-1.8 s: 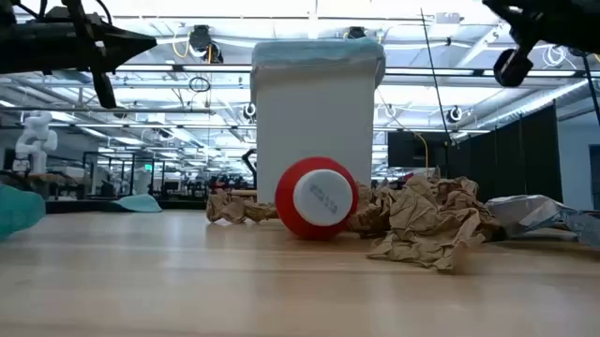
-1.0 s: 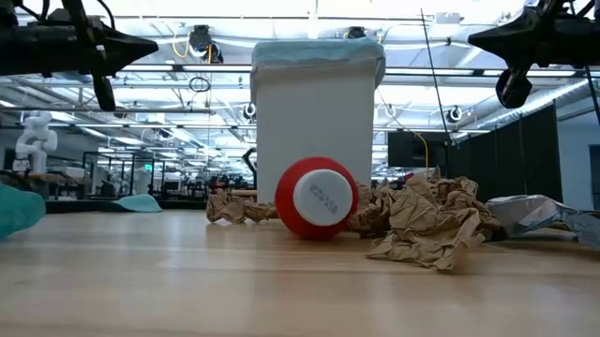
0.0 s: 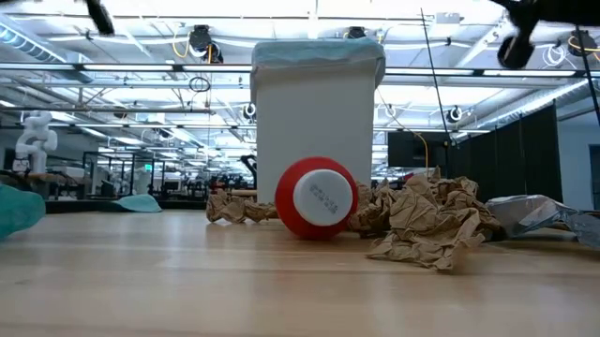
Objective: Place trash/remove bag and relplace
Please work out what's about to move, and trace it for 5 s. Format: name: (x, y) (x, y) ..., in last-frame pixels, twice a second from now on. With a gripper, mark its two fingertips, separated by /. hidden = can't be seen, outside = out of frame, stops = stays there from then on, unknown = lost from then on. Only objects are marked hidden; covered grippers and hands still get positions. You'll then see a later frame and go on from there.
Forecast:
small twisted brown paper: (242, 208) (242, 208) (242, 208) (242, 208) (242, 208) (244, 208) (253, 206) (262, 204) hidden hidden hidden
robot's left gripper: outside outside outside (191, 26)/(191, 26) (189, 126)/(194, 117) (195, 187)/(209, 179) (221, 219)/(238, 211) (258, 158)/(258, 158) outside outside outside

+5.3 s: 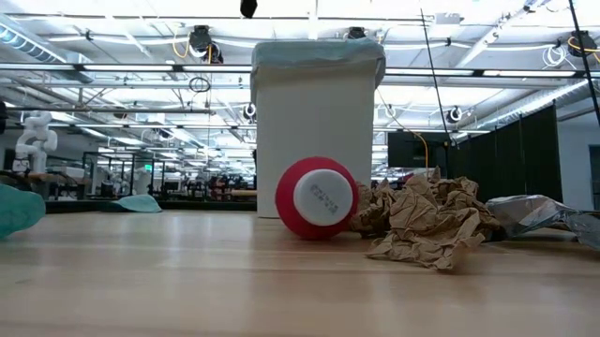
crumpled brown paper wad: (442, 198) (442, 198) (442, 198) (442, 198) (442, 198) (444, 198) (416, 174) hidden hidden hidden hidden
robot's right gripper: outside outside (478, 32)/(478, 32) (453, 94)/(453, 94) (436, 145)/(437, 155) (422, 193)/(429, 205) (390, 148)/(390, 148) outside (325, 22)/(325, 22) (324, 21)/(329, 29) (410, 22)/(411, 42)

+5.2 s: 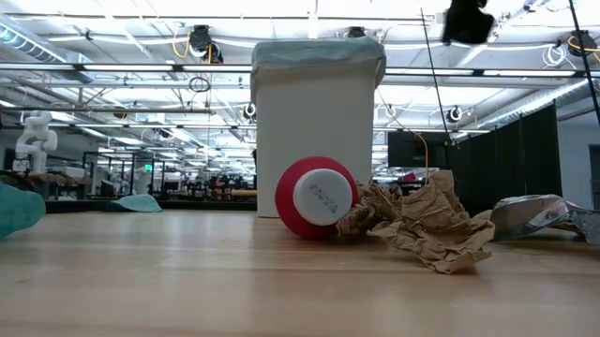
large crumpled brown paper: (435, 225) (435, 225) (435, 225) (435, 225) (435, 225) (435, 225) (429, 225) (384, 227) (356, 92) (337, 2) hidden
shiny foil wrapper: (549, 219) (549, 219) (549, 219) (543, 220) (536, 221) (536, 221) (537, 226) (532, 255) (368, 262) (258, 267) (258, 267)
crumpled brown paper ball: hidden hidden hidden hidden hidden hidden hidden (431, 213) (436, 216) (442, 217) (446, 218)
robot's right gripper: (447, 28)/(444, 51) (521, 147)/(515, 165) (540, 199)/(534, 214) (563, 213)/(559, 238) (557, 183)/(556, 184) (513, 202)/(513, 223) (534, 201)/(529, 230) (585, 217)/(580, 226) (454, 137)/(454, 137) outside outside

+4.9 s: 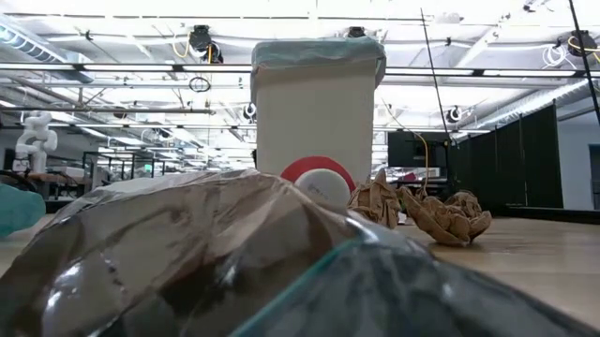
shiny foil wrapper: (258, 267) (258, 267) (258, 267) (258, 267) (258, 267) (258, 267) (258, 267) (262, 267) (359, 264) (421, 262) (403, 262)
long crumpled brown paper: (369, 210) (369, 210) (369, 210) (369, 210) (369, 210) (369, 210) (369, 210) (370, 210) (362, 212) stops
robot's left gripper: outside outside outside outside outside (170, 80)/outside (157, 140)/(117, 28) (131, 173)/(82, 62) (119, 283)/(26, 108) (135, 212)/(133, 207) (143, 321)/(143, 320)
robot's right gripper: outside (322, 35)/(322, 35) (321, 6)/(325, 24) outside outside outside outside outside outside outside outside

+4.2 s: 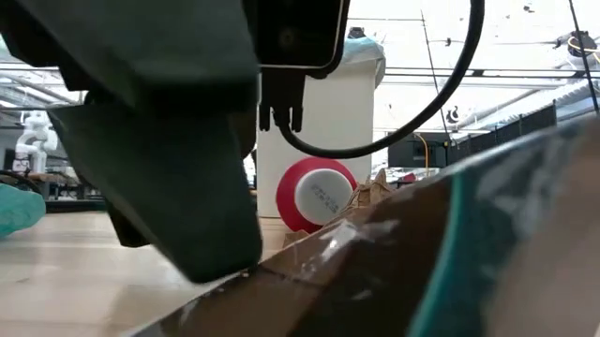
red bottle with white cap: (318, 198) (311, 198) (303, 198) (296, 198) stops
shiny foil wrapper: (431, 262) (413, 262) (394, 262) (375, 262) (372, 262) (370, 262) (371, 262) (371, 266) hidden hidden hidden
long crumpled brown paper: (354, 213) (358, 213) (362, 213) (366, 213) (378, 218) (388, 222) stops
robot's left gripper: (133, 266)/(58, 79) (108, 257)/(107, 256) outside (275, 275)/(275, 275) (276, 154)/(285, 131) (228, 191)/(261, 118) (267, 178)/(308, 98) (262, 204)/(301, 134) outside outside (299, 30)/(299, 30)

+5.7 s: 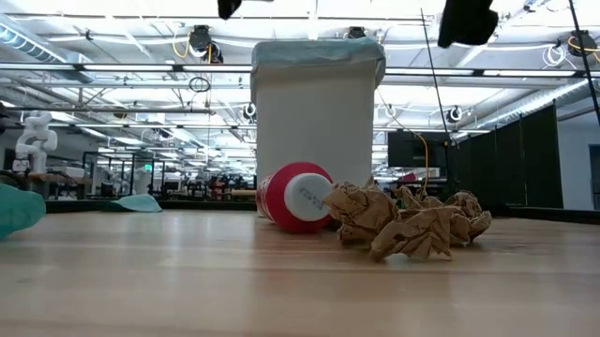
crumpled brown paper ball: (446, 218) (446, 218) (431, 160) (405, 62) (373, 10) (335, 26) hidden hidden hidden hidden hidden
robot's left gripper: outside outside outside outside outside outside outside outside (246, 56)/(246, 37) (240, 83)/(237, 64) (240, 74)/(237, 55)
robot's right gripper: (446, 36)/(440, 54) (466, 128)/(461, 147) (460, 222)/(454, 233) (417, 138)/(417, 139) outside (335, 55)/(335, 55) (328, 26)/(334, 39) outside/(370, 7) (373, 6)/(376, 24) (398, 114)/(404, 132) (383, 162)/(392, 177)

